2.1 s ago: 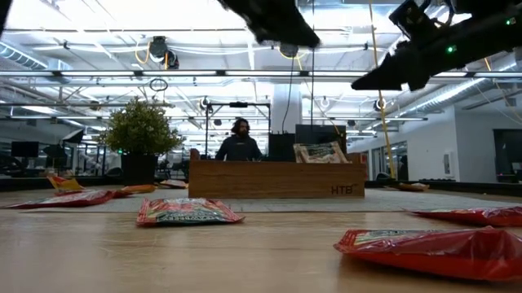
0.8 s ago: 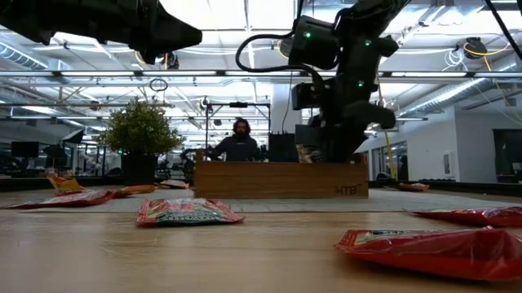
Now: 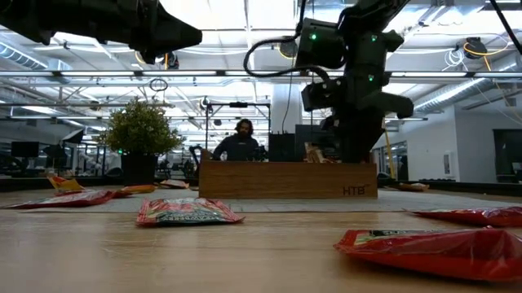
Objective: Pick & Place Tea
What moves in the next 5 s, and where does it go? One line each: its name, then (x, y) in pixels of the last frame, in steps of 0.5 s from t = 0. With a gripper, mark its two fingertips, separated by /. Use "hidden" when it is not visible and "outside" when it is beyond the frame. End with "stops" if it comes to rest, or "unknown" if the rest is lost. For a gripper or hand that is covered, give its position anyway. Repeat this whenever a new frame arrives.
beige tea packet: (407, 187) (407, 187) (407, 187) (407, 187) (407, 187) (407, 187) (407, 187) (407, 187) (407, 187) (401, 185) (396, 183)
robot's right gripper: (349, 179)/(349, 179) (335, 193)/(335, 193) (325, 180)/(325, 180) (326, 178)/(326, 178) (323, 162)/(323, 162) (339, 142)/(339, 142) (382, 147)/(384, 145) (393, 182)/(399, 176) (401, 192)/(407, 183) (405, 190)/(410, 185) (408, 187)/(408, 187)

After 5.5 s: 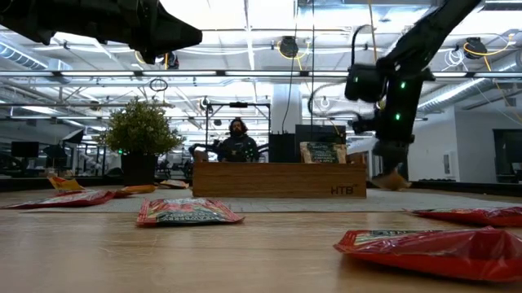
beige tea packet: (390, 181) (364, 154) (337, 128) (332, 140) (331, 160) (326, 163) stops
robot's right gripper: (388, 174)/(388, 174) (352, 104)/(352, 104) (346, 88)/(346, 88) (332, 130)/(332, 130) (340, 141)/(340, 141) (334, 144)/(334, 144) (315, 115)/(316, 117) (326, 124)/(326, 124) (330, 172)/(330, 172) (330, 165)/(330, 165) (328, 165)/(328, 165)

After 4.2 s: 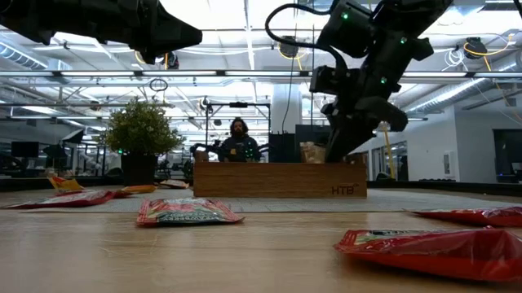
wooden tea box: (281, 178) (281, 178) (281, 178) (281, 177) (281, 177) (282, 177) (282, 177) (282, 177) (289, 178) (296, 178) (296, 178)
beige tea packet: (324, 167) (324, 167) (323, 167) (323, 167) (324, 167) (324, 167) (325, 167) (325, 167) (331, 167) (337, 168) (337, 168)
beige tea packet: (326, 167) (327, 167) (327, 167) (328, 167) (330, 167) (330, 168) (331, 168) (331, 168) (336, 168) (340, 168) (340, 168)
red tea packet: (65, 200) (65, 200) (65, 200) (65, 200) (65, 200) (65, 200) (65, 200) (65, 200) (73, 201) (80, 201) (80, 201)
grey placemat: (265, 201) (265, 201) (265, 201) (265, 201) (265, 201) (265, 201) (265, 201) (265, 201) (272, 201) (279, 202) (279, 202)
robot's right gripper: (327, 165)/(327, 165) (329, 168)/(329, 168) (326, 165)/(326, 165) (327, 166)/(327, 166) (332, 170)/(332, 170) (338, 179)/(338, 179) (345, 197)/(345, 197) (347, 201)/(347, 201) (345, 194)/(345, 194) (340, 174)/(340, 174) (339, 172)/(339, 172)

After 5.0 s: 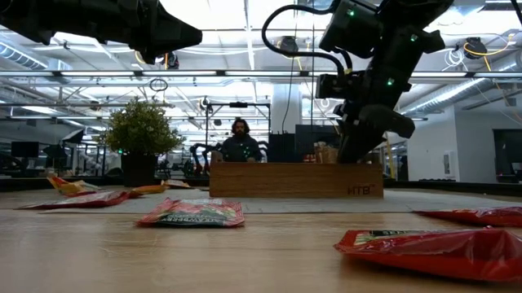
beige tea packet: hidden hidden hidden hidden hidden hidden hidden hidden (350, 95) (346, 107) (339, 128)
robot's right gripper: (339, 172)/(339, 172) (335, 146)/(333, 145) (300, 92)/(301, 91) (301, 104)/(306, 99) (320, 164)/(324, 162) (329, 195)/(332, 190) (332, 192)/(334, 191) (333, 165)/(333, 165) (352, 126)/(352, 126) (347, 91)/(348, 91) (332, 132)/(332, 132)

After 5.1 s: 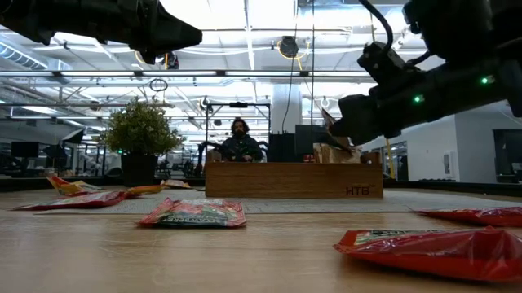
beige tea packet: (338, 132) (336, 138) (335, 145) (341, 151) (346, 151) stops
robot's right gripper: (332, 133)/(333, 133) (327, 136)/(328, 136) (329, 136)/(332, 135) (326, 137)/(335, 135) (318, 101)/(327, 99) (341, 137)/(339, 134) (340, 154)/(340, 154) (335, 154)/(335, 154) (346, 169)/(346, 169) (342, 171)/(342, 171) (333, 151)/(333, 151)

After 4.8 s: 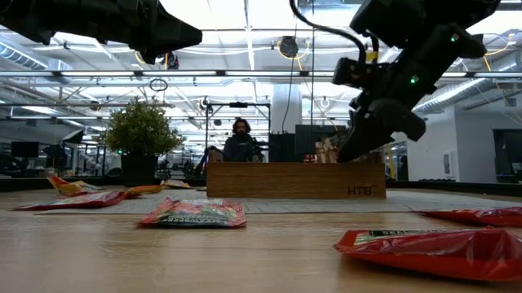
robot's right gripper: (337, 164)/(337, 164) (349, 155)/(349, 155) (374, 185)/(374, 185) (364, 172)/(364, 172) (386, 162)/(386, 162) outside outside outside (497, 216)/(460, 202) outside outside

